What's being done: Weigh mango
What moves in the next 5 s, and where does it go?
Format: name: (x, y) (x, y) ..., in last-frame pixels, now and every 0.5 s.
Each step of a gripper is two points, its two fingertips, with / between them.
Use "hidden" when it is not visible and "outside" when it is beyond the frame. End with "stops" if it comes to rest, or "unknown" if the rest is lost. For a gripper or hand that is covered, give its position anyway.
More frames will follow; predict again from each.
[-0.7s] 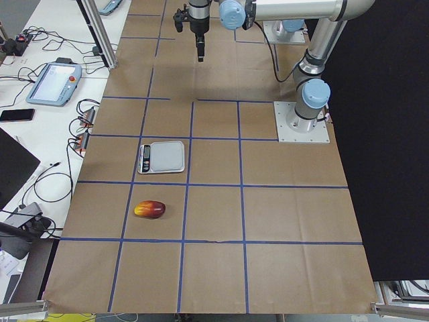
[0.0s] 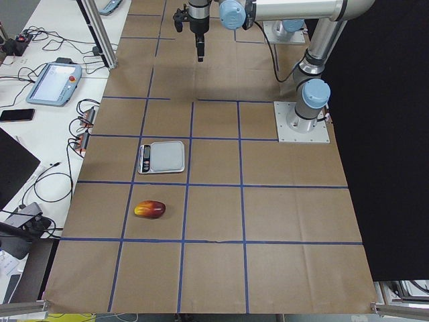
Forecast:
red and yellow mango: (150, 209) (150, 209) (150, 209) (150, 209) (150, 209) (150, 209) (150, 209) (152, 199) (161, 166) (164, 154) (164, 154)
black robot gripper: (200, 61)/(201, 54) (186, 91)/(187, 83) (171, 122)/(172, 112) (158, 161)/(159, 150) (146, 207)/(148, 194) (143, 214)/(145, 202) (141, 218)/(143, 206) (144, 207)/(145, 198) (154, 174)/(155, 165) (157, 160)/(158, 152) (156, 160)/(157, 151)

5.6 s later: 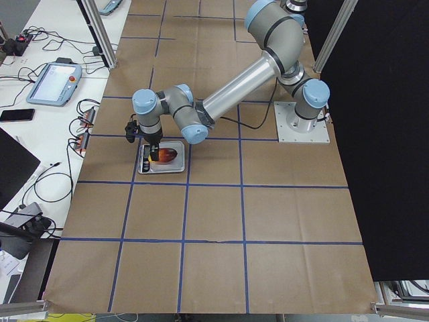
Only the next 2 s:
black robot gripper: (155, 160)/(156, 150) (170, 121)/(171, 112) (185, 83)/(185, 75) (196, 62)/(197, 55) (204, 62)/(205, 55)

